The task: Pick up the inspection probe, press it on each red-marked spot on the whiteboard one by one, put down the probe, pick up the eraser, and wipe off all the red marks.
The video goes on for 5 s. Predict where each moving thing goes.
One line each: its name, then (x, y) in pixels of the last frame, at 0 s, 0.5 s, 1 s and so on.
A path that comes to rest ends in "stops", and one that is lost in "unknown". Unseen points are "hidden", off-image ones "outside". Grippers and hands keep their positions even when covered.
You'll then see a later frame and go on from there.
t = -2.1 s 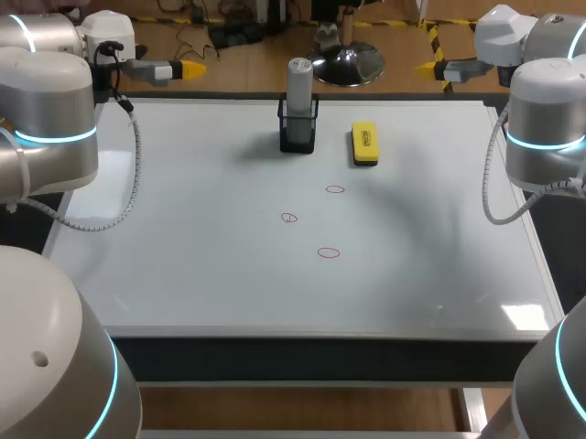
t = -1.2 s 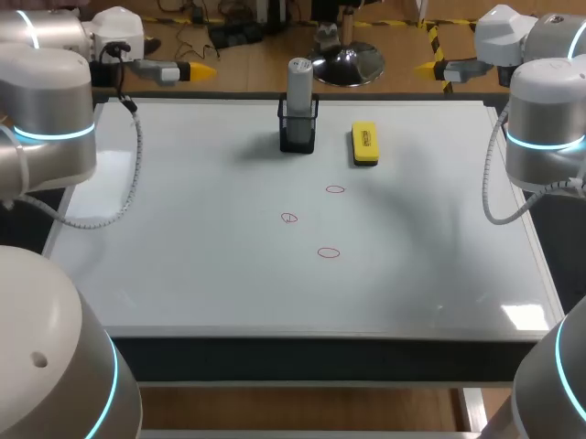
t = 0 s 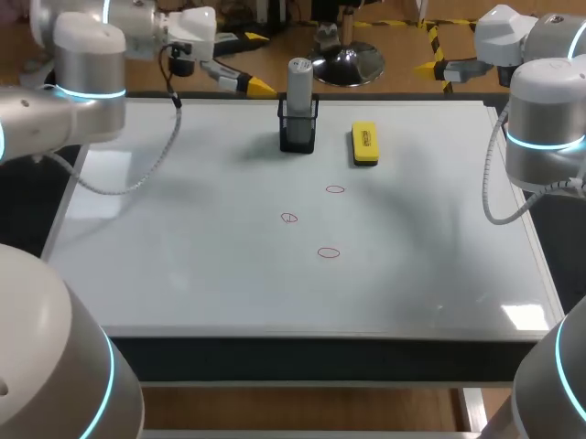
grey inspection probe: (299, 101) (299, 101) (299, 101) (299, 101) (299, 101) (299, 99) (299, 90) (300, 67) (270, 64) (240, 60) (210, 62)
robot's left gripper: (272, 64) (295, 76) (308, 82) (314, 82) (309, 81) (310, 82) (311, 70) (313, 47) (304, 24) (262, 23) (213, 43)

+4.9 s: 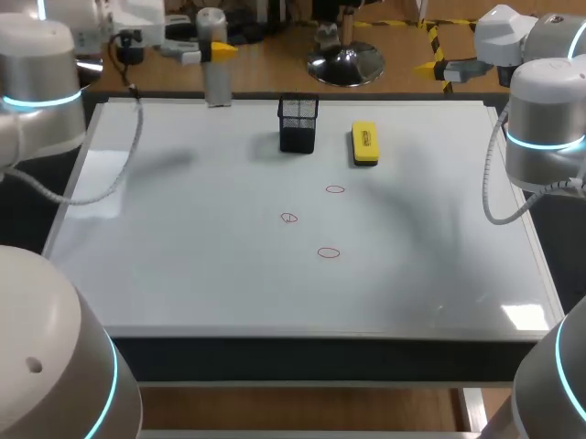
grey inspection probe: (215, 58) (188, 79) (166, 96) stops
robot's left gripper: (222, 37) (186, 64) (174, 73) stops
robot's right gripper: (444, 49) (444, 49) (444, 49) (441, 52) (417, 72) (417, 82) (422, 84) (421, 82) (397, 104) (380, 123) (373, 134)

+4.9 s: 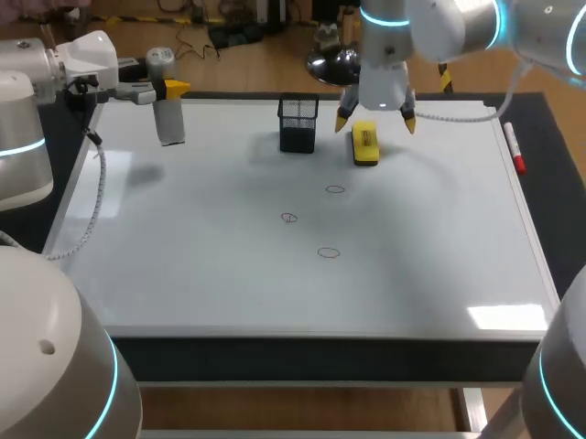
grey inspection probe: (166, 96) (166, 96) (166, 96) (166, 96) (166, 96) (166, 96) (166, 96) (166, 96) (201, 108) (244, 131) (270, 154)
yellow whiteboard eraser: (365, 144) (365, 144) (367, 141) (382, 133) (426, 133) (461, 149) (468, 155) stops
robot's left gripper: (174, 73) (174, 73) (174, 73) (174, 73) (174, 73) (174, 73) (174, 73) (174, 73) (213, 86) (256, 110) (283, 135)
robot's right gripper: (375, 131) (369, 139) (368, 140) (385, 128) (431, 129) (466, 147) (473, 154) stops

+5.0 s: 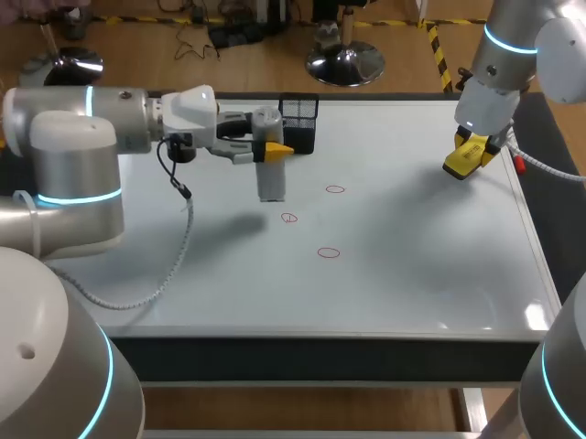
grey inspection probe: (269, 154) (283, 164) (286, 170) (288, 175) (288, 177) (287, 176) (277, 174) (243, 176) (198, 188) (158, 202) (140, 208)
robot's left gripper: (281, 133) (295, 143) (300, 152) (302, 156) (302, 158) (302, 158) (293, 153) (255, 156) (207, 164) (162, 178) (145, 184)

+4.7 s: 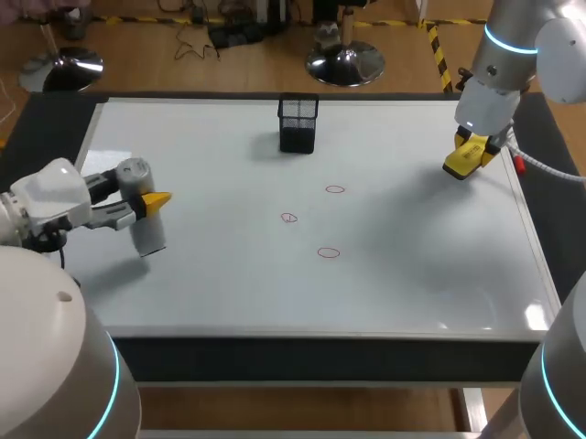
yellow whiteboard eraser: (468, 155) (454, 160) (425, 170) (376, 190) (371, 191) (354, 196) (316, 201) (278, 205) (272, 209) (286, 207) (300, 204)
robot's right gripper: (474, 155) (473, 155) (431, 163) (379, 184) (372, 185) (364, 190) (311, 198) (276, 199) (272, 203) (285, 202) (301, 200)

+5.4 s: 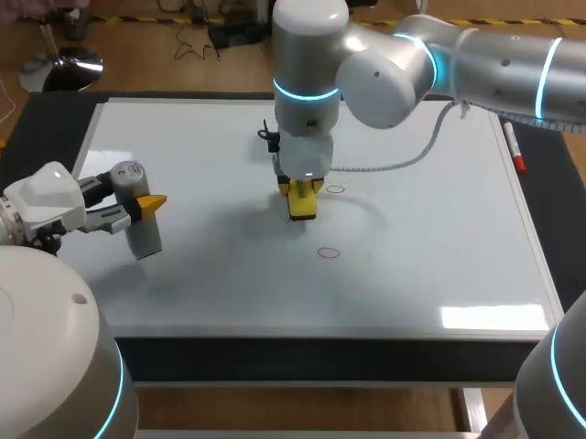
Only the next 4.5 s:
yellow whiteboard eraser: (301, 196) (278, 209) (277, 215) (298, 214) (309, 209) (324, 198) (332, 193) (362, 178) (417, 165) (459, 166)
robot's right gripper: (302, 190) (278, 203) (275, 211) (297, 210) (309, 207) (325, 190) (327, 190) (363, 170) (423, 160) (462, 163)

